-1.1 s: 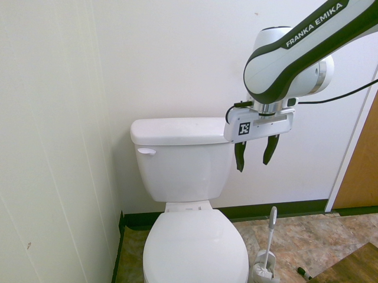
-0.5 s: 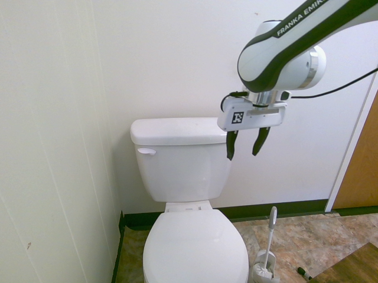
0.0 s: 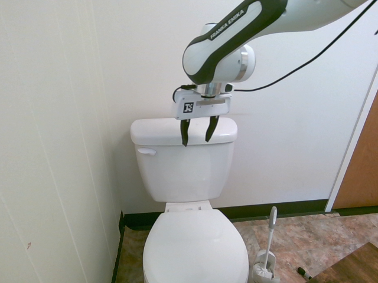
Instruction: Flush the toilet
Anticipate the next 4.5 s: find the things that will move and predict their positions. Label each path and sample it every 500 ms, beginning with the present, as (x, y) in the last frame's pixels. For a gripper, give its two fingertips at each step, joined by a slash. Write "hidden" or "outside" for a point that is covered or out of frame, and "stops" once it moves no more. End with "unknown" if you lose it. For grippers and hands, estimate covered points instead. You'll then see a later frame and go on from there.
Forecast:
robot gripper: (185, 146)/(207, 141) (170, 146)/(189, 142) (155, 147)/(171, 143) (143, 148)/(157, 144) (147, 148)/(154, 146) (148, 149)/(150, 148) (143, 154)/(145, 154) (141, 157)/(142, 157) (139, 151)/(141, 151) (148, 143)/(150, 143)

